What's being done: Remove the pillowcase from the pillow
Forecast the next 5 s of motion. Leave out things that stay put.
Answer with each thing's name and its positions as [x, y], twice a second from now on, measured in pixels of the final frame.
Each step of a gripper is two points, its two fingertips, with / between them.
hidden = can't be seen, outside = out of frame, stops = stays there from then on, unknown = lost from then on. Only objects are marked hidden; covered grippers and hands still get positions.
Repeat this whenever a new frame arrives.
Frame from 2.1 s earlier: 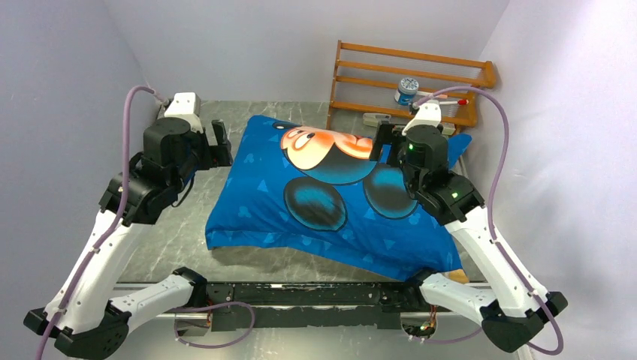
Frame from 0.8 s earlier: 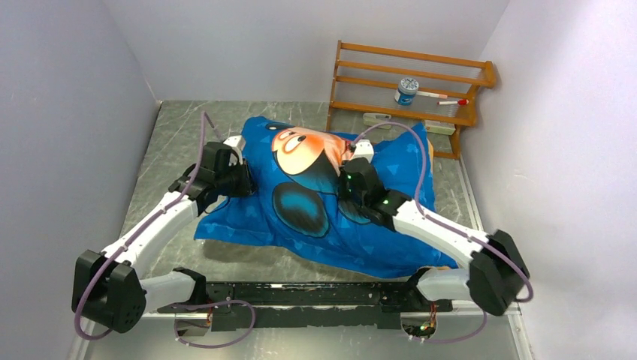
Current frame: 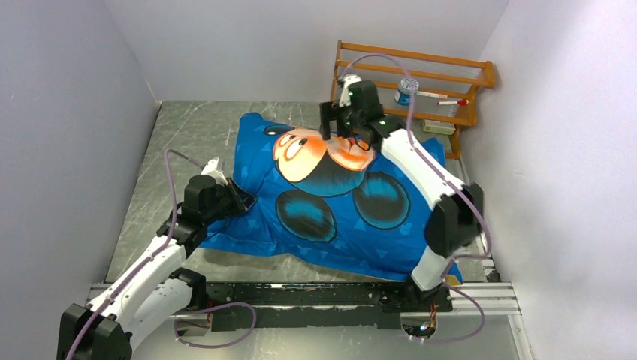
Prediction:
pillow in blue and yellow pillowcase: [331, 199] [331, 198] [325, 178] [317, 171] [311, 182] [310, 186] [320, 170] [319, 167] [306, 186] [302, 198] [302, 208]
robot's left gripper: [255, 199]/[256, 199] [244, 207]/[263, 202] [233, 193]/[256, 188] [233, 188]/[256, 180] [227, 173]/[249, 165] [242, 178]/[243, 177] [240, 198]/[240, 198] [229, 205]/[243, 199] [234, 175]/[254, 168] [244, 191]/[244, 191] [237, 206]/[237, 206]
robot's right gripper: [319, 132]/[345, 126] [320, 152]/[320, 152] [320, 124]/[321, 124] [297, 134]/[297, 133] [290, 182]/[290, 182] [283, 207]/[290, 190] [318, 111]/[349, 100] [314, 142]/[315, 142] [292, 214]/[293, 214] [285, 222]/[287, 219] [285, 175]/[313, 157]

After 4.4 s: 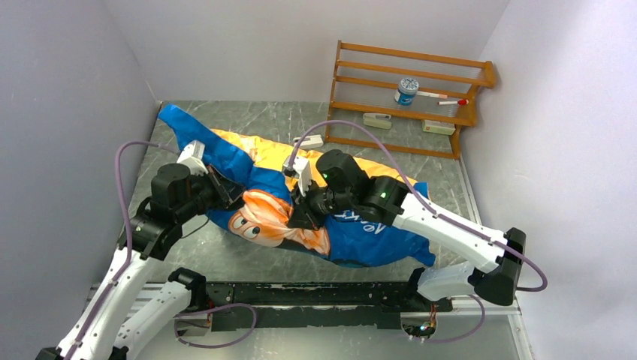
pillow in blue and yellow pillowcase: [303, 197] [302, 207] [301, 216] [296, 211] [272, 171] [264, 201] [263, 203] [258, 207] [260, 201] [265, 190] [269, 181]
robot's left gripper: [245, 188]/[245, 188] [238, 204]/[238, 204] [232, 220]/[238, 217] [229, 203]/[248, 195] [222, 147]/[248, 141] [212, 214]/[236, 200] [204, 218]/[226, 201] [223, 228]/[238, 218] [253, 215]/[253, 215] [251, 186]/[252, 186] [228, 217]/[243, 209]
robot's right gripper: [287, 225]/[288, 224] [291, 168]/[319, 148] [283, 216]/[283, 216] [269, 174]/[270, 173] [253, 133]/[254, 133] [245, 201]/[260, 189] [339, 169]/[369, 168] [305, 196]/[306, 196] [289, 172]/[289, 172] [321, 194]/[321, 194] [303, 170]/[303, 170]

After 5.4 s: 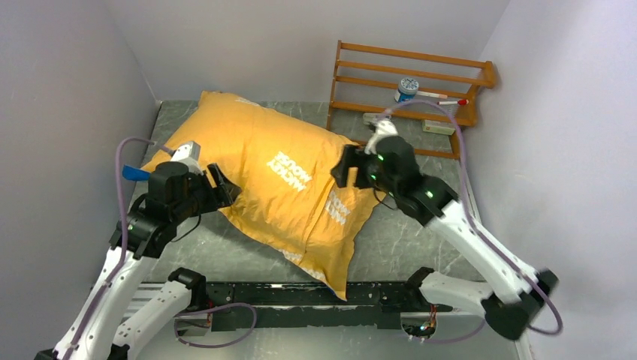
robot's left gripper: [221, 194]/[241, 189] [291, 189]/[310, 197] [317, 194]/[330, 202] [315, 192]/[333, 202] [323, 198]/[330, 202] [301, 189]/[301, 189] [306, 197]/[307, 197] [315, 199]/[315, 199] [311, 199]/[328, 207] [299, 186]/[313, 189] [305, 186]/[327, 193]
robot's right gripper: [332, 170]/[358, 168] [359, 181]/[385, 191] [386, 177]/[410, 192] [383, 180]/[406, 195] [380, 181]/[403, 196] [352, 180]/[370, 184] [314, 174]/[326, 178] [319, 173]/[320, 173] [321, 166]/[321, 166] [328, 168]/[328, 168] [331, 168]/[331, 168]

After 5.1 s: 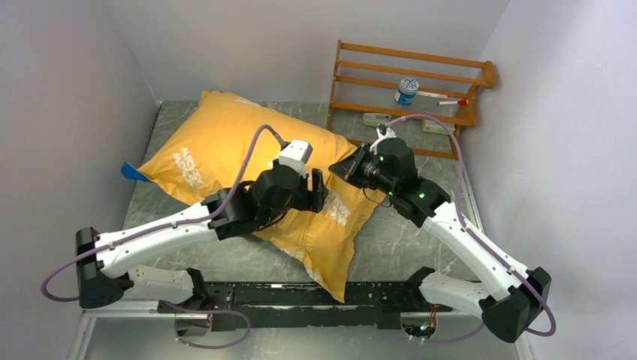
robot's left gripper: [306, 185]/[329, 192] [313, 186]/[326, 191] [302, 181]/[302, 181] [302, 189]/[302, 190] [296, 189]/[297, 190] [271, 190]/[271, 190] [286, 194]/[287, 194] [295, 200]/[295, 200] [293, 199]/[294, 199] [283, 195]/[284, 195] [293, 186]/[304, 191]
robot's right gripper: [331, 167]/[331, 167] [332, 163]/[332, 163] [328, 170]/[340, 174] [314, 197]/[331, 197] [335, 203]/[337, 203] [348, 228]/[348, 228] [337, 203]/[352, 206] [343, 174]/[359, 176] [335, 161]/[354, 163] [371, 172]/[372, 172] [366, 187]/[367, 187]

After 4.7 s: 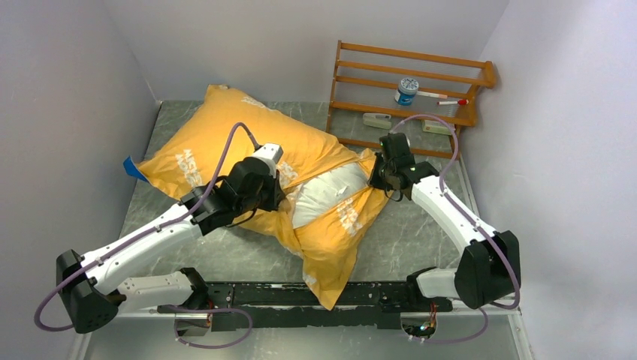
robot's left gripper: [283, 195]/[283, 195] [322, 163]/[339, 173] [323, 163]/[341, 176] [329, 156]/[330, 157] [297, 142]/[297, 142] [287, 148]/[304, 155] [276, 180]/[296, 188] [280, 195]/[303, 205] [282, 197]/[302, 208] [285, 203]/[285, 203] [268, 195]/[268, 195]
robot's right gripper: [371, 183]/[371, 183] [365, 188]/[366, 188] [363, 189]/[363, 189] [365, 190]/[366, 190] [373, 189]/[373, 189] [366, 191]/[369, 193] [360, 190]/[378, 198] [319, 223]/[341, 231] [317, 216]/[337, 230] [331, 239]/[337, 242] [340, 249]/[341, 250]

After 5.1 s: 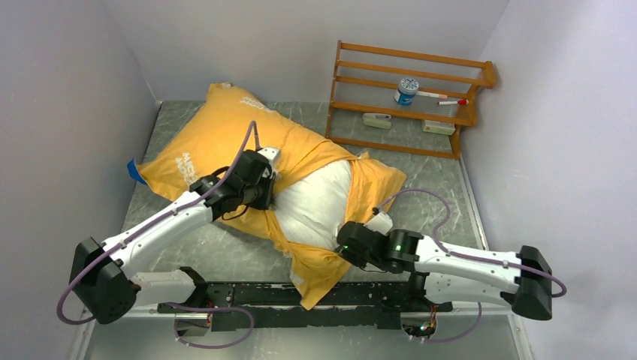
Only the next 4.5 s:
robot's left gripper: [266, 198]/[271, 200] [268, 200]/[286, 208] [299, 236]/[318, 244] [307, 230]/[326, 232] [316, 215]/[317, 215] [310, 214]/[310, 214] [307, 214]/[307, 214] [316, 208]/[316, 208] stops
robot's right gripper: [338, 252]/[339, 252] [340, 244]/[340, 245] [339, 244]/[340, 245] [342, 244]/[342, 244] [340, 245]/[341, 245] [320, 254]/[321, 254] [316, 258]/[317, 258] [305, 253]/[318, 257] [318, 228]/[332, 238] [315, 222]/[332, 237]

